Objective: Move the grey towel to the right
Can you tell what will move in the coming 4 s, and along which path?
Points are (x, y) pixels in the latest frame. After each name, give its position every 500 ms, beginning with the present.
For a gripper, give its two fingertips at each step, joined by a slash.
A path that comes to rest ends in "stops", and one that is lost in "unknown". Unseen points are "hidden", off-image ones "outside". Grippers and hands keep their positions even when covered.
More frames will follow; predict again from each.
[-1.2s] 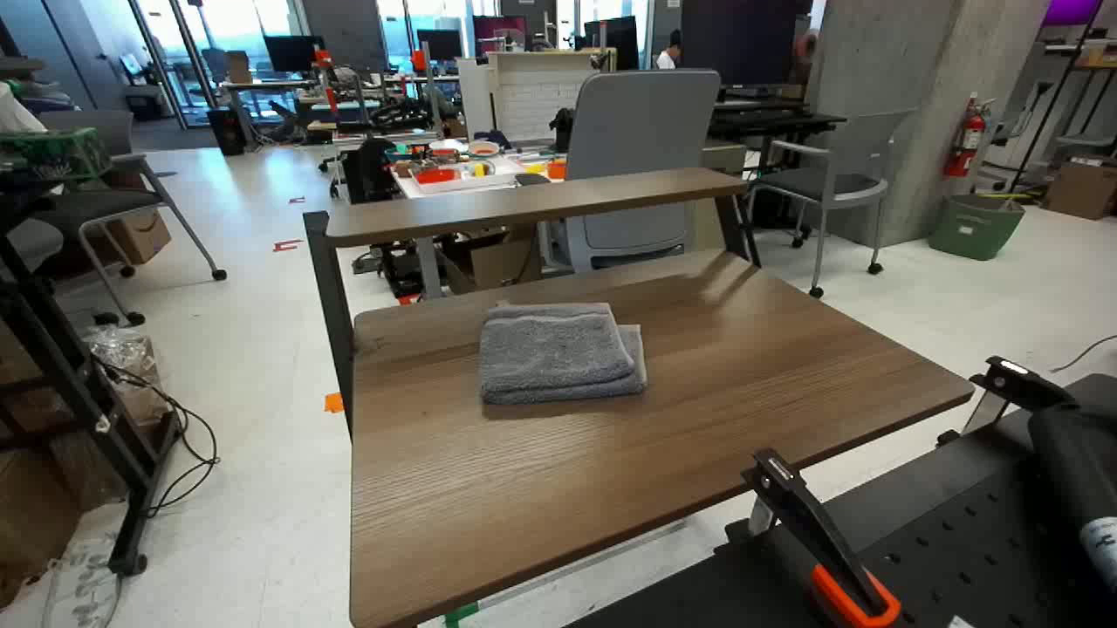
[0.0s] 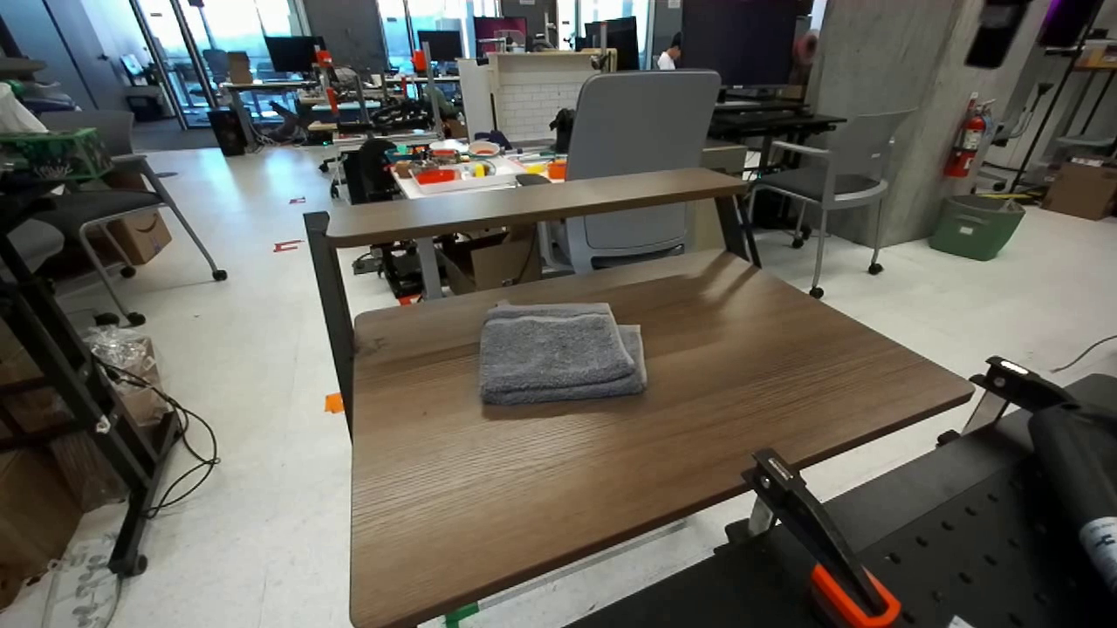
folded grey towel: (560, 354) (560, 354) (560, 354) (560, 354) (567, 352) (592, 342) (622, 332) (680, 321) (738, 310)
black robot gripper: (983, 66)/(1052, 47) (776, 191)/(831, 164) (651, 278)/(698, 245) (576, 322)/(619, 287) (559, 340)/(598, 305) (586, 337)/(624, 306) (617, 333)/(654, 306) (675, 321)/(713, 298) (733, 309)/(773, 290)

